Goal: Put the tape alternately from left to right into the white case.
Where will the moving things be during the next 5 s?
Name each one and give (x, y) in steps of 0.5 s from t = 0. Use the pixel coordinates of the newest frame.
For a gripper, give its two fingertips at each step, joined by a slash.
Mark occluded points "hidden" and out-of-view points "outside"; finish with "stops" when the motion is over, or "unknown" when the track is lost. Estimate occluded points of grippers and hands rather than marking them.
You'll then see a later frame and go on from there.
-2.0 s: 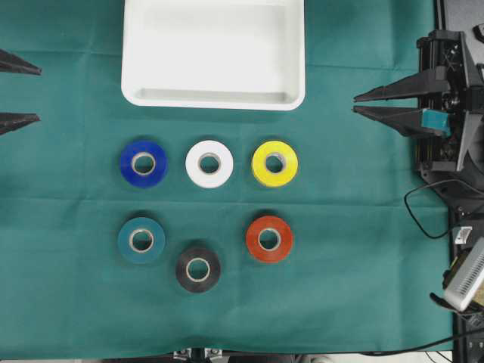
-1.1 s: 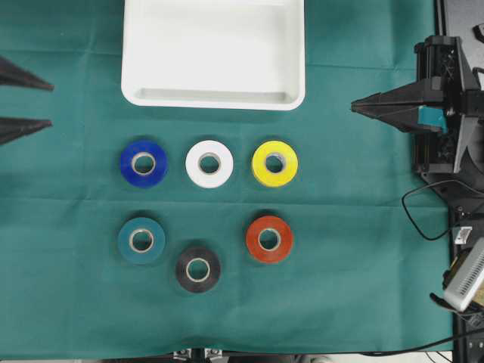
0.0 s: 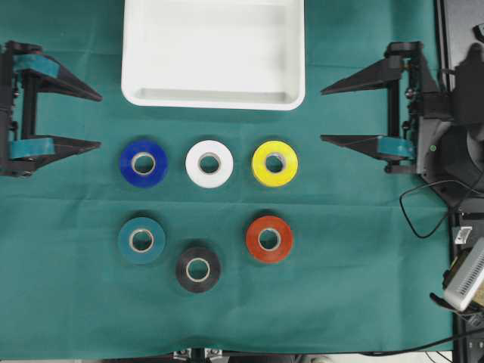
left gripper: (102, 98)/(101, 144) (117, 108)/(116, 153) (126, 113)/(125, 157) stops
right gripper: (321, 92)/(320, 138) (290, 102)/(290, 144) (271, 112)/(271, 152) (267, 119)/(268, 156) (265, 119)/(266, 156) (264, 137)/(268, 175) (265, 164)/(272, 202) (266, 192)/(277, 229) (260, 196)/(270, 231) (256, 199)/(266, 232) (255, 200)/(267, 235)

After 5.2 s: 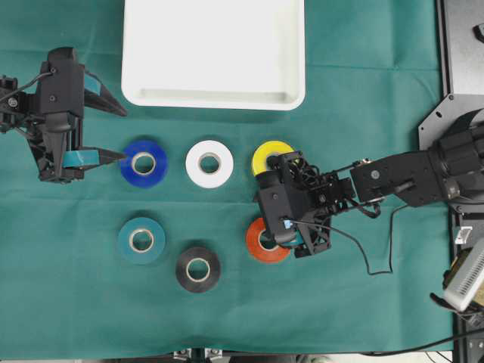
red tape roll: (269, 239) (266, 234) (261, 234) (264, 233) (256, 193) (253, 122) (256, 72) (260, 30) stops
right gripper: (254, 200)/(267, 237) (261, 210)/(266, 227) (256, 209)/(261, 227) (252, 208)/(258, 225) (247, 166)/(251, 184) (249, 94)/(249, 111) (256, 45)/(252, 62) (263, 5)/(257, 21) (265, 5)/(259, 20) (268, 4)/(261, 21) (268, 1)/(258, 23)

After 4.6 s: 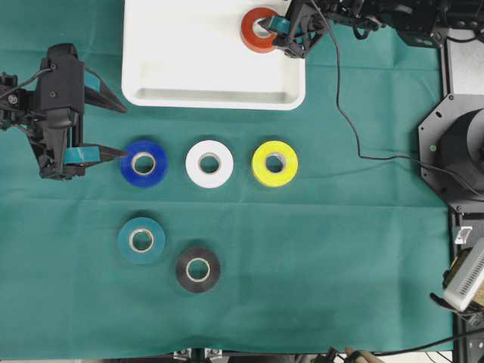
left gripper: (127, 111)/(127, 154) (127, 111)/(127, 154) (127, 111)/(127, 154) (127, 111)/(128, 154) (129, 112)/(130, 155) (136, 115)/(137, 157) (152, 124)/(158, 162) (169, 135)/(181, 165) (183, 137)/(199, 165) (194, 136)/(212, 163) (199, 136)/(216, 163)
right gripper: (268, 1)/(258, 23) (268, 1)/(258, 23) (250, 26)/(243, 63) (249, 64)/(245, 102) (252, 99)/(252, 136) (254, 112)/(255, 148) (253, 112)/(255, 148) (255, 112)/(257, 149) (258, 115)/(260, 152) (260, 121)/(262, 156) (260, 123)/(262, 159)

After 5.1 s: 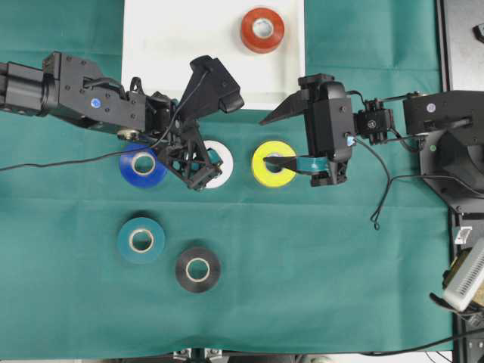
white tape roll: (209, 164) (209, 164) (209, 164) (207, 164) (205, 165) (199, 156) (197, 126) (204, 99) (211, 73) (217, 67) (219, 67)
left gripper: (200, 136)/(217, 163) (198, 136)/(213, 154) (200, 138)/(213, 155) (198, 139)/(209, 155) (196, 138)/(208, 154) (191, 128)/(202, 144) (189, 97)/(200, 112) (195, 72)/(206, 87) (202, 47)/(212, 61) (206, 36)/(219, 55) (207, 35)/(223, 62)

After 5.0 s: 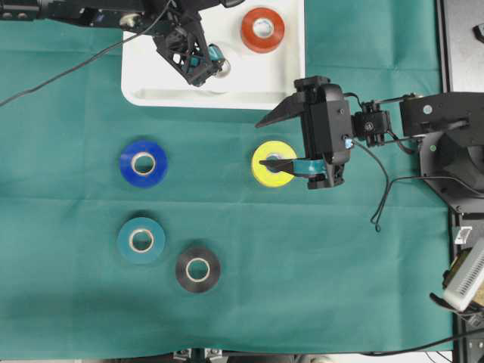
left gripper: (207, 35)/(223, 61) (193, 42)/(209, 76) (183, 70)/(192, 108) (174, 99)/(176, 140) (158, 114)/(157, 157) (146, 119)/(144, 163) stops
right gripper: (255, 126)/(259, 163) (255, 126)/(259, 162) (255, 126)/(259, 162) (255, 126)/(259, 163) (255, 126)/(259, 163) (255, 126)/(259, 163) (260, 133)/(264, 169) (268, 144)/(271, 179) (275, 155)/(278, 189) (275, 160)/(278, 189) (274, 163)/(276, 187)

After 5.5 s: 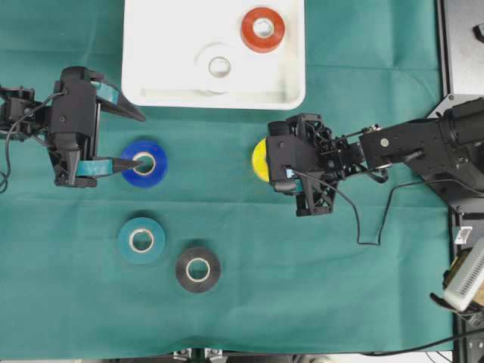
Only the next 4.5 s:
yellow tape roll: (275, 160) (273, 145) (272, 125) (270, 105) (273, 77) (270, 76) (267, 75) (262, 75) stops
right gripper: (272, 166)/(274, 185) (270, 153)/(271, 170) (268, 132)/(267, 151) (265, 111)/(263, 131) (268, 80)/(263, 101) (268, 73)/(262, 98) (268, 66)/(260, 95) (268, 66)/(260, 95) (266, 69)/(259, 98) (255, 101)/(251, 132)

